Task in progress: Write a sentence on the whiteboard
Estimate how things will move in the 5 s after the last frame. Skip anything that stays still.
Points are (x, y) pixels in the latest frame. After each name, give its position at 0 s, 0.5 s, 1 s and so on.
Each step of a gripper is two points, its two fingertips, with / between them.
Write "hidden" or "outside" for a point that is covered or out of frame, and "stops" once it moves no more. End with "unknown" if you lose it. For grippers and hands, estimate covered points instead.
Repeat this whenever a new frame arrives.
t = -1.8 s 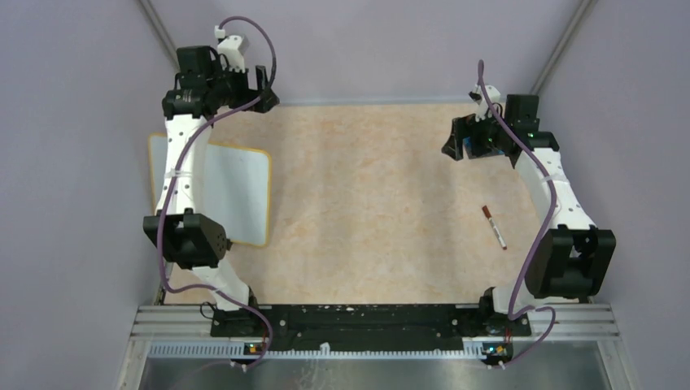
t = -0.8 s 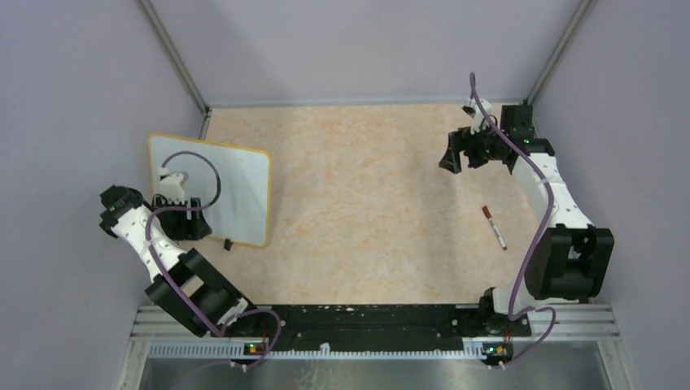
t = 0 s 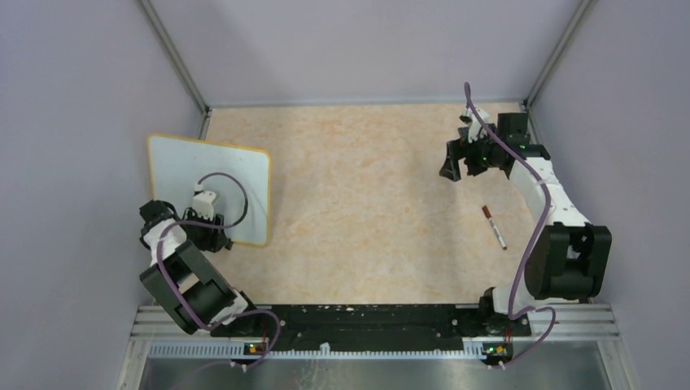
yellow-framed whiteboard: (210, 191) (213, 182) (217, 179) (223, 187) (223, 187) (223, 187) (224, 187) (248, 185) (300, 182) (339, 184) (350, 186)
robot's left gripper: (213, 235)/(227, 240) (239, 226)/(250, 232) (264, 214)/(275, 223) (279, 190)/(290, 207) (284, 185)/(282, 206) (290, 206)/(283, 220) (281, 212)/(277, 216) (301, 207)/(299, 209) (352, 212)/(349, 213) (385, 222)/(383, 223) (420, 214)/(398, 234)
robot's right gripper: (440, 173)/(462, 163) (441, 176)/(462, 167) (441, 178)/(463, 168) (441, 180)/(463, 171) (440, 184)/(461, 174) (440, 184)/(462, 174) (441, 185)/(463, 174) (443, 184)/(465, 173) (452, 181)/(474, 172) (463, 177)/(487, 168) (465, 173)/(490, 166)

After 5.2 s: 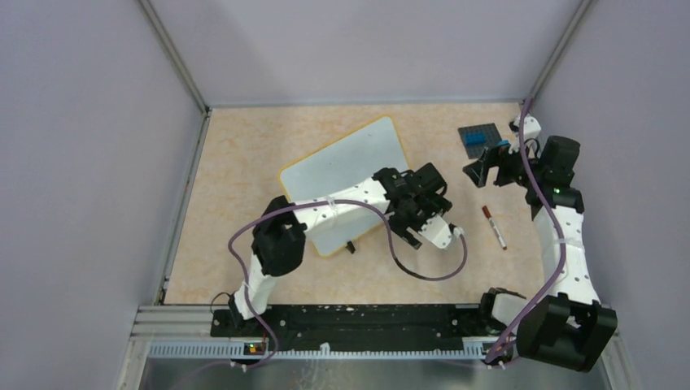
yellow-framed whiteboard: (350, 186) (350, 186) (350, 186) (350, 186) (350, 186) (375, 191) (395, 194) stops
robot's left gripper: (425, 204)/(405, 230) (377, 134)/(387, 165) (270, 96)/(301, 103) (258, 109)/(285, 108) (260, 109)/(287, 107) (260, 108)/(287, 106) (263, 107)/(289, 105) (264, 109)/(290, 106) (261, 115)/(288, 116) (261, 120)/(288, 122) (262, 122)/(289, 124)
robot's right gripper: (465, 167)/(491, 160) (456, 159)/(478, 153) (409, 201)/(425, 188) (392, 223)/(401, 213) (393, 220)/(394, 219) (414, 224)/(415, 224) (436, 229)/(436, 228) (432, 237)/(437, 233) (472, 209)/(485, 203) (489, 221)/(496, 219) (491, 224)/(492, 223)

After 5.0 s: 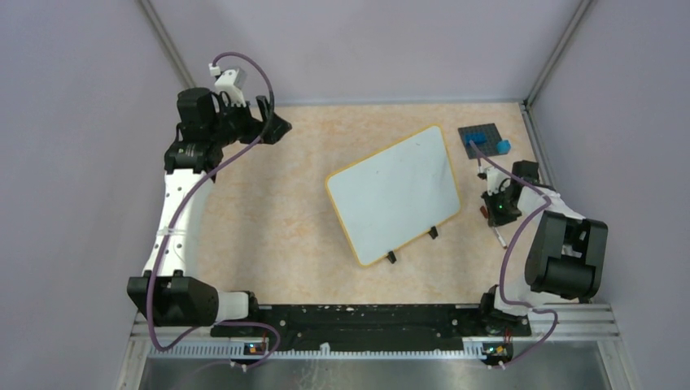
white marker pen: (495, 228) (486, 201) (429, 177) (402, 191) (398, 200) (400, 201) (390, 183) (367, 154) (364, 151) (369, 152) (375, 154)
red marker cap: (484, 211) (475, 184) (412, 163) (382, 181) (379, 191) (379, 193) (369, 179) (343, 154) (339, 152) (344, 153) (349, 154)
robot's left gripper: (263, 122)/(289, 124) (277, 122)/(299, 133) (344, 142)/(352, 161) (371, 177)/(373, 183) (379, 188)/(381, 192) (382, 194)/(382, 194) (371, 175)/(371, 175) (341, 152)/(341, 152) (339, 151)/(339, 151) (345, 149)/(345, 150) (351, 153)/(351, 154)
robot's right gripper: (491, 223)/(492, 223) (486, 189)/(487, 189) (422, 173)/(422, 173) (395, 190)/(395, 190) (390, 198)/(390, 198) (391, 198)/(391, 198) (396, 170)/(407, 153) (393, 166)/(409, 146) (386, 154)/(390, 144) (370, 156)/(371, 154) (367, 153)/(367, 151)

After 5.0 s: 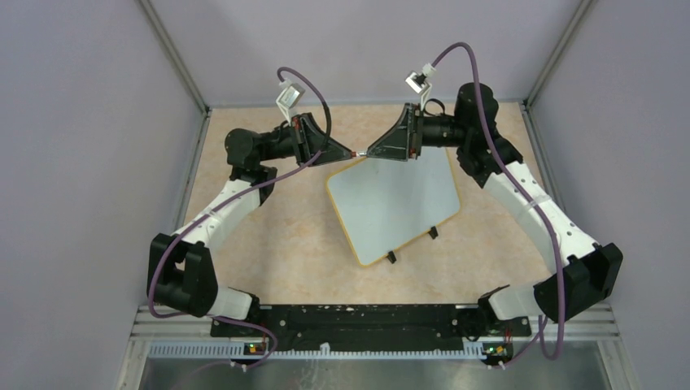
white marker pen: (375, 154) (375, 154) (375, 154) (394, 148) (410, 164) (407, 189) (412, 193) (414, 194) (408, 192) (387, 195) (382, 190)
red marker cap: (349, 154) (349, 154) (349, 154) (314, 152) (279, 156) hidden hidden (270, 222) stops
robot's left gripper: (351, 153)/(351, 154) (351, 152)/(351, 153) (349, 152)/(349, 153) (319, 146)/(319, 146) (275, 169)/(276, 169) (265, 212)/(266, 212) (270, 222)/(272, 223) (266, 217)/(279, 223) (273, 162)/(297, 174) (305, 157)/(317, 169) (335, 177)/(338, 182)
robot's right gripper: (366, 153)/(367, 151) (365, 154)/(366, 152) (367, 151)/(368, 151) (400, 135)/(400, 135) (411, 160)/(411, 160) (406, 186)/(406, 186) (412, 191)/(412, 191) (413, 192)/(413, 191) (407, 189)/(407, 188) (385, 193)/(385, 193) (378, 187)/(379, 187)

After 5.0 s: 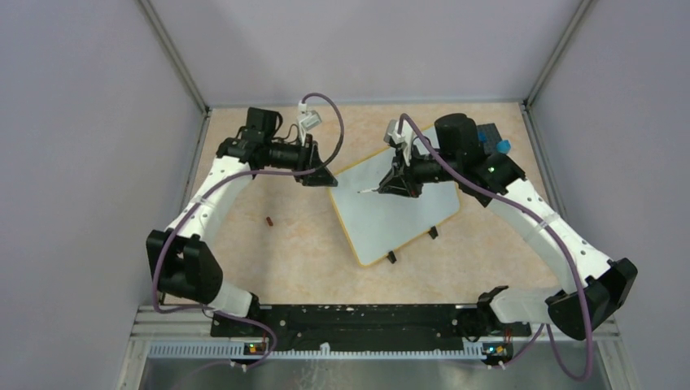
white marker pen: (382, 190) (382, 186) (377, 183) (364, 184) (361, 180) (360, 179) (362, 176) (365, 175) (366, 177) (368, 184) (369, 194)
robot's left gripper: (333, 176)/(337, 182) (341, 168)/(341, 169) (341, 165)/(343, 168) (336, 166)/(337, 167) stops
robot's right gripper: (378, 188)/(379, 187) (379, 188)/(379, 187) (375, 179)/(376, 179) (359, 183)/(359, 182) (356, 179)/(356, 178) (355, 179)/(355, 178) (358, 176)/(358, 175) (361, 173)/(361, 173) (361, 175)/(362, 174) (363, 184)/(363, 183) (362, 196)/(363, 196)

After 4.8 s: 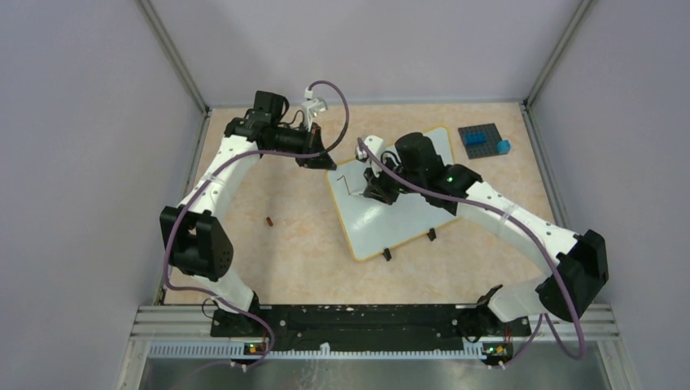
white marker pen: (371, 192) (367, 198) (363, 192) (376, 182) (375, 184) (373, 186) (375, 189) (380, 189) (381, 184) stops
robot's right gripper: (365, 192)/(365, 191) (360, 199)/(360, 198) (358, 191)/(359, 191) (371, 181)/(371, 180) (370, 183)/(370, 182) (367, 185)/(368, 184) (369, 189)/(369, 188) (376, 188)/(376, 188) (375, 180)/(376, 180) stops

